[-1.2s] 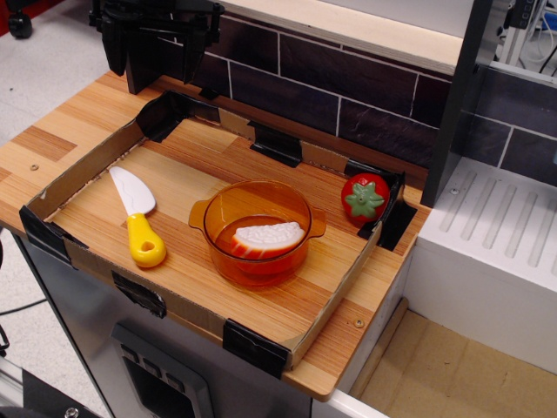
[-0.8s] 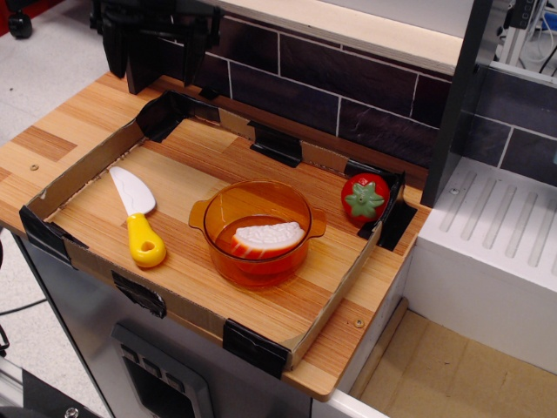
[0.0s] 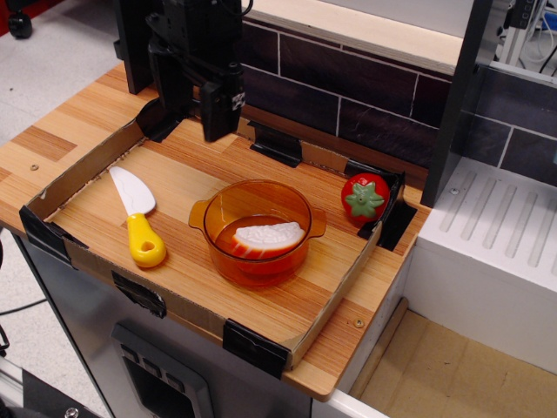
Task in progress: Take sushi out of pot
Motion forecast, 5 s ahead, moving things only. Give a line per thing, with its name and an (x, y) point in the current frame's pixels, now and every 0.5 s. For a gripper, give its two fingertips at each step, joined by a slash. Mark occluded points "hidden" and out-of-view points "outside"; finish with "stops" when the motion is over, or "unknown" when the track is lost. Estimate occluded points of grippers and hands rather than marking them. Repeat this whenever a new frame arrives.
orange and white salmon sushi: (267, 243) (267, 243) (267, 243) (267, 243) (267, 243) (270, 238) (269, 239) (246, 149) (219, 106) (201, 123) (191, 136)
black robot gripper: (174, 116)/(216, 139) (206, 145)/(236, 178) (238, 173)/(257, 216) (245, 193)/(264, 236) (252, 213)/(272, 257) (256, 222)/(273, 257) (258, 226)/(272, 257) (232, 141)/(250, 169) (205, 101)/(225, 128) (188, 120)/(209, 145) (178, 132)/(201, 155)

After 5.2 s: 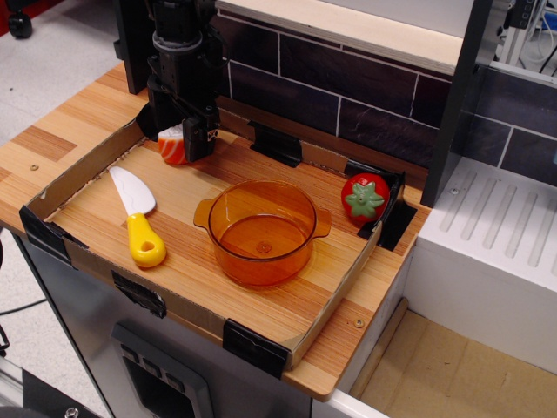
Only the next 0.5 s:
black robot gripper: (174, 137)/(198, 159) (160, 78)/(191, 103)

